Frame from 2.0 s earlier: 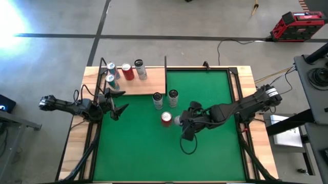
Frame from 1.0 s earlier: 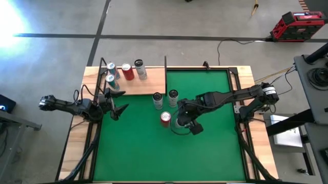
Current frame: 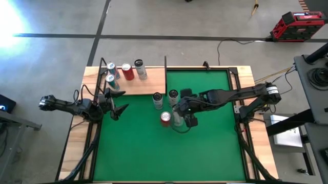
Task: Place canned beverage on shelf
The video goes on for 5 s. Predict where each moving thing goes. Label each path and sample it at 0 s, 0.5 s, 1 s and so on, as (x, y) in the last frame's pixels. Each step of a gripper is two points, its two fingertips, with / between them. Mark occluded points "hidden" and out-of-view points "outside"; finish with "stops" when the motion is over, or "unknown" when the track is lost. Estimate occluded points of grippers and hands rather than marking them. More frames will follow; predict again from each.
silver can with black top: (178, 116) (182, 117) (186, 118) (190, 120) (192, 121) (194, 121) (195, 122) (194, 121) (192, 120) (192, 117) (193, 114)
silver can with black top: (173, 99) (174, 95) (175, 91) (176, 88) stops
robot's right gripper: (179, 115)/(177, 103) (189, 125)/(187, 113) (191, 127)/(191, 115) (205, 129)/(201, 117) (202, 111)/(204, 104) (195, 108)/(202, 107) (193, 114)/(201, 117) (188, 115)/(197, 119) (186, 112)/(195, 116) (185, 111)/(193, 115) (185, 111)/(192, 114)

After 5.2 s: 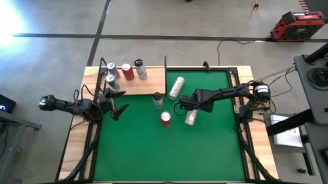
silver can with black top: (193, 112) (197, 94) (198, 91) (199, 88) (199, 89) (199, 89) hidden hidden (199, 89) stops
robot's right gripper: (187, 105)/(193, 107) (192, 89)/(199, 90) (194, 81)/(203, 82) (193, 83)/(202, 83) (193, 84)/(202, 85) (190, 83)/(201, 85) (194, 87)/(207, 89) (191, 88)/(204, 91) (176, 88)/(187, 97) (172, 81)/(182, 89) (172, 79)/(182, 86)

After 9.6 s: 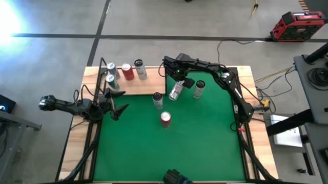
robot's right gripper: (175, 83)/(181, 88) (175, 82)/(181, 86) (175, 79)/(180, 84) (178, 81)/(182, 87) (179, 80)/(181, 87) (179, 82)/(182, 88) (180, 80)/(182, 86) (180, 78)/(183, 84) (188, 73)/(195, 77) (198, 83)/(206, 85) (197, 95)/(205, 95)

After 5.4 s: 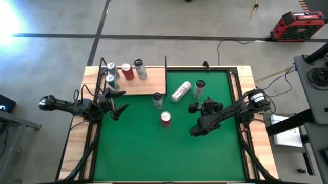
robot's right gripper: (196, 99)/(205, 99) (194, 96)/(206, 98) (194, 94)/(206, 95) (193, 89)/(205, 89) (193, 86)/(205, 87) (193, 86)/(205, 87) (194, 85)/(206, 87) (195, 87)/(207, 89) (197, 88)/(209, 90) (193, 91)/(206, 92) (196, 96)/(209, 99)

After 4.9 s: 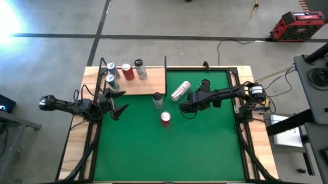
silver can with black top: (204, 88) (204, 88) (204, 88) (203, 89) (196, 96) (187, 110) (178, 125) (168, 139) stops
robot's right gripper: (197, 97)/(209, 99) (194, 90)/(206, 93) (194, 83)/(206, 85) (195, 82)/(203, 84) (189, 90)/(196, 90) (182, 109)/(188, 107) (172, 128)/(177, 123) (159, 136)/(166, 130) (156, 136)/(163, 130) (159, 133)/(167, 128) (161, 135)/(173, 126)

